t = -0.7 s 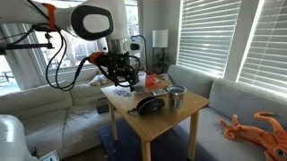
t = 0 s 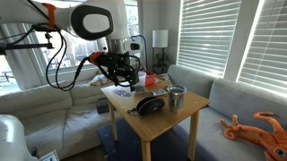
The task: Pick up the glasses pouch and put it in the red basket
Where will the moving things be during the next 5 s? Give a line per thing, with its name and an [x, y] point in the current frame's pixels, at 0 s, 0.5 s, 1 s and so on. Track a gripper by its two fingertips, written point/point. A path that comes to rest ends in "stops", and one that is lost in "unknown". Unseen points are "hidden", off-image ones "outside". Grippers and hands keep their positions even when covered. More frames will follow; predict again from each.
black glasses pouch: [150, 106] [150, 106] [150, 106] [150, 106] [150, 106] [151, 106] [150, 105] [149, 96] [145, 88] [143, 72] [143, 52]
gripper: [133, 91]/[119, 86] [133, 92]/[119, 87] [140, 101]/[131, 92] [147, 108]/[139, 99] [154, 112]/[149, 107] [154, 113]/[153, 112] [153, 113]/[152, 112] [152, 103]/[151, 102] [148, 91]/[147, 91] [149, 71]/[148, 71] [148, 50]/[147, 50]

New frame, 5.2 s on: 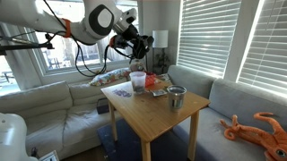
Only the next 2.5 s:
black glasses pouch: [143, 47] [149, 53] [146, 54] [147, 53] [147, 58] [147, 62]
gripper: [149, 50]/[147, 50] [153, 58]/[152, 57] [150, 58]/[149, 57] [151, 57]/[150, 57] [144, 61]/[143, 61] [149, 66]/[148, 65]

